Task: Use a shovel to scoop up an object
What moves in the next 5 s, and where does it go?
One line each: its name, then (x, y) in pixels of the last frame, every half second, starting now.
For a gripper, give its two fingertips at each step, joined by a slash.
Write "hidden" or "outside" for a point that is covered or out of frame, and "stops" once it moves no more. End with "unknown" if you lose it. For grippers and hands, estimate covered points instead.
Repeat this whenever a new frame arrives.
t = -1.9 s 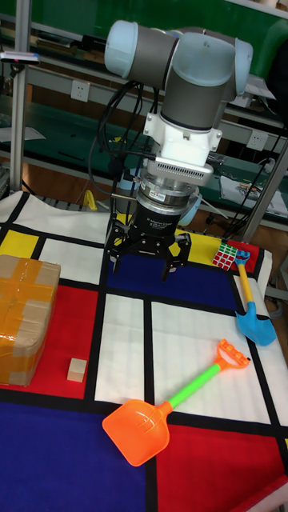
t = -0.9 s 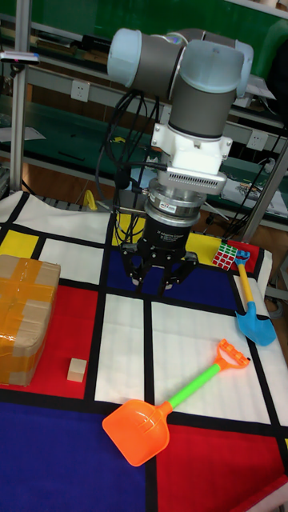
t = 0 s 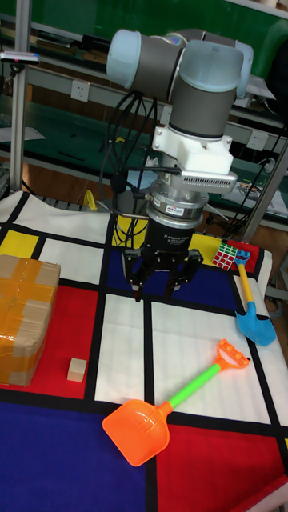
black two-finger gripper: (138, 301)/(167, 301) (145, 304)/(176, 299) (167, 326)/(197, 321) (172, 328)/(202, 324) (167, 318)/(195, 314) (162, 307)/(189, 305) (166, 308)/(186, 306) (166, 308)/(183, 308) (164, 308)/(181, 308) (163, 308)/(179, 309) (166, 309)/(185, 309)

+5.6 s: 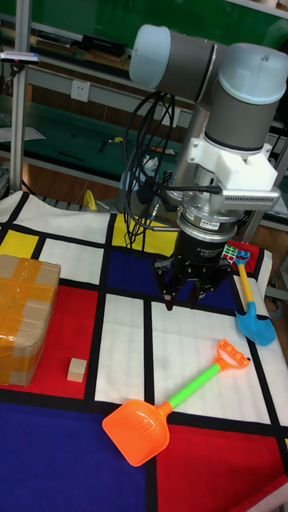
black two-finger gripper: (170, 310)/(193, 308) (171, 312)/(196, 310) (173, 326)/(199, 323) (173, 332)/(200, 329) (173, 337)/(200, 334) (173, 344)/(202, 341) (173, 351)/(204, 349) (174, 358)/(206, 358) (173, 365)/(206, 364) (174, 368)/(207, 368) (176, 370)/(208, 370)

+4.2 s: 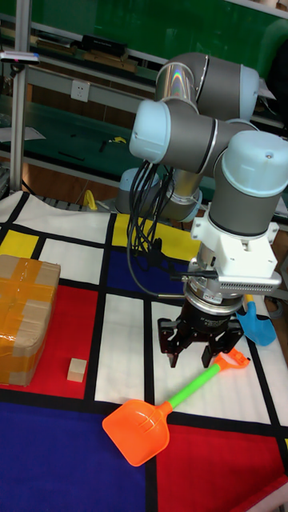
black two-finger gripper: (173, 367)/(206, 367) (175, 369)/(207, 369) (176, 370)/(209, 370) (177, 373)/(210, 373) (178, 378)/(210, 378) (177, 386)/(209, 385) (175, 394)/(206, 392) (175, 397)/(205, 393) (177, 403)/(206, 397) (180, 410)/(208, 401) (182, 419)/(210, 409)

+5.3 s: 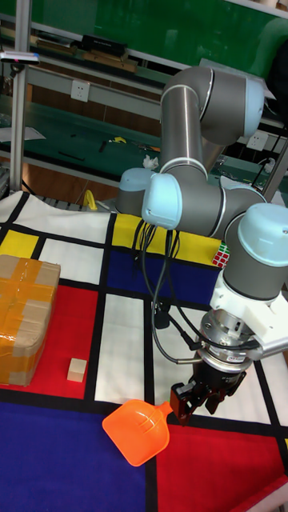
orange toy shovel with green shaft: (175, 403) (175, 403) (175, 403) (168, 397) (166, 394) (164, 391) (163, 389) stops
black two-finger gripper: (184, 425)/(212, 413) (182, 426)/(210, 414) (181, 427)/(208, 415) (163, 418)/(191, 408) (158, 415)/(187, 404) (155, 412)/(185, 401) (154, 412)/(185, 400) (154, 414)/(186, 402) (154, 414)/(186, 403) (153, 411)/(184, 401) (151, 409)/(183, 399)

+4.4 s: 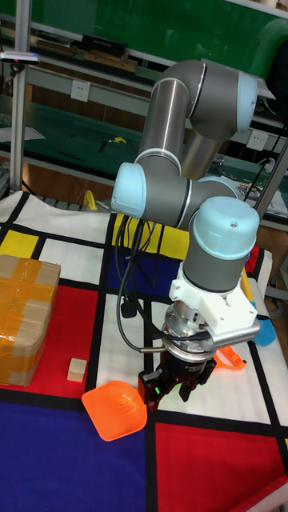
orange toy shovel with green shaft: (163, 389) (163, 388) (163, 387) (163, 382) (165, 372) (165, 368) (164, 366) (163, 364) stops
black two-finger gripper: (153, 412)/(184, 401) (151, 410)/(183, 399) (150, 408)/(181, 398) (149, 402)/(181, 392) (150, 390)/(181, 381) (151, 384)/(183, 374) (149, 381)/(179, 370) (146, 378)/(174, 366) (145, 379)/(172, 363) (144, 381)/(170, 361) (146, 383)/(172, 363)

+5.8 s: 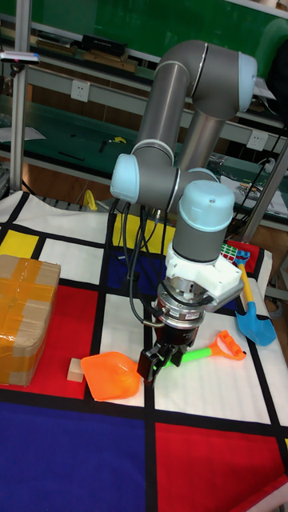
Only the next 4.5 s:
black two-finger gripper: (150, 387)/(176, 366) (150, 381)/(172, 359) (150, 376)/(169, 353) (151, 372)/(168, 349) (159, 374)/(171, 349) (166, 375)/(174, 349) (169, 376)/(175, 350) (170, 376)/(174, 350) (167, 374)/(172, 350) (165, 372)/(169, 350)

